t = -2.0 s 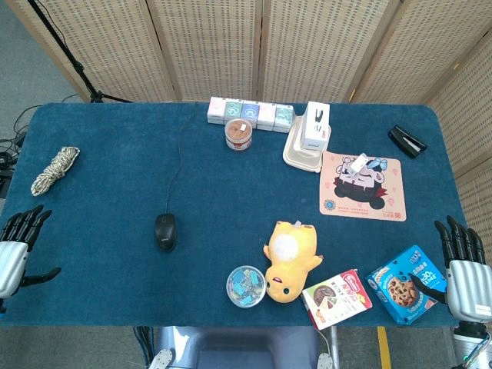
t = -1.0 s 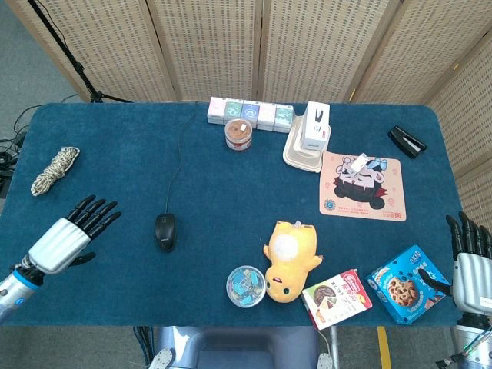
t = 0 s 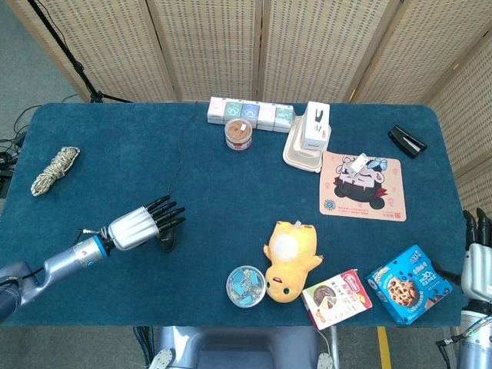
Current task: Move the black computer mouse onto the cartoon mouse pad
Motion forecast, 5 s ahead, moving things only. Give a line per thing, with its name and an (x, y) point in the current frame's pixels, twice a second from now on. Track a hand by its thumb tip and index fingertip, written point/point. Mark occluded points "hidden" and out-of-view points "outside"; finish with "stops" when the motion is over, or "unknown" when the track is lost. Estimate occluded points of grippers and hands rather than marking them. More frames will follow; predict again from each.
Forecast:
black computer mouse: (165, 232) (165, 232) (171, 231) (201, 203) (241, 194) (249, 194) (244, 198) stops
left robot hand: (156, 238)/(185, 219) (169, 243)/(197, 224) (174, 241)/(184, 228) (204, 216)/(216, 204) (244, 208)/(258, 195) (254, 201)/(275, 182) (198, 202)/(229, 167) (105, 207)/(107, 150) (70, 219)/(53, 159) (64, 216)/(44, 156) (63, 215)/(43, 155)
right robot hand: (432, 261)/(464, 211) (435, 261)/(469, 210) (434, 261)/(467, 210) (434, 261)/(467, 211) (439, 261)/(475, 210) (440, 261)/(476, 210) (430, 254)/(461, 201) (393, 227)/(410, 170) (316, 215)/(317, 159) (263, 213)/(259, 161) (237, 217)/(232, 168)

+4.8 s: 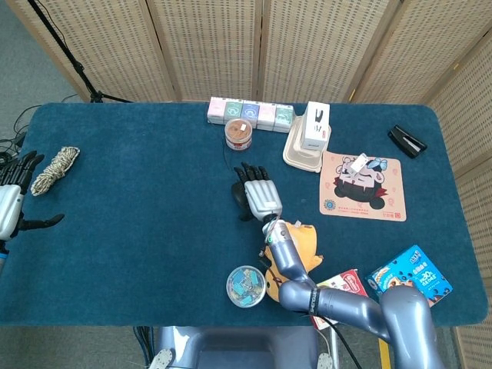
black computer mouse: (244, 198) (247, 197) (248, 193) (249, 191) (249, 188) (268, 170) (322, 159) (365, 164) (374, 176) (369, 183) (363, 189)
left robot hand: (64, 215)/(44, 155) (62, 215)/(41, 155) (64, 216)/(44, 155) (65, 216)/(45, 156) (65, 216)/(45, 156) (69, 219)/(52, 159) (74, 222)/(59, 161) (75, 224)/(61, 163) (73, 225)/(59, 164) (70, 226)/(56, 164) (69, 226)/(54, 164)
right robot hand: (240, 218)/(234, 167) (234, 217)/(228, 169) (244, 211)/(241, 164) (249, 207)/(249, 166) (246, 202)/(250, 170) (265, 186)/(270, 154) (316, 176)/(328, 144) (355, 178)/(374, 150) (364, 188)/(386, 161) (359, 194)/(381, 168) (354, 198)/(375, 173)

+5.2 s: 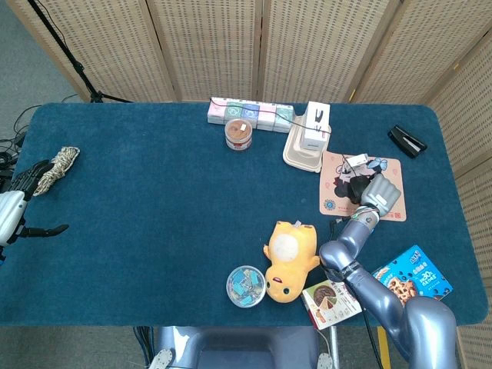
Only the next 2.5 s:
left robot hand: (68, 226)/(54, 164) (65, 224)/(50, 163) (65, 224)/(50, 163) (64, 224)/(47, 162) (66, 226)/(51, 164) (60, 238)/(41, 176)
right robot hand: (351, 199)/(372, 175) (353, 198)/(374, 174) (350, 197)/(371, 171) (347, 199)/(375, 166) (340, 194)/(364, 155) (355, 210)/(372, 159)

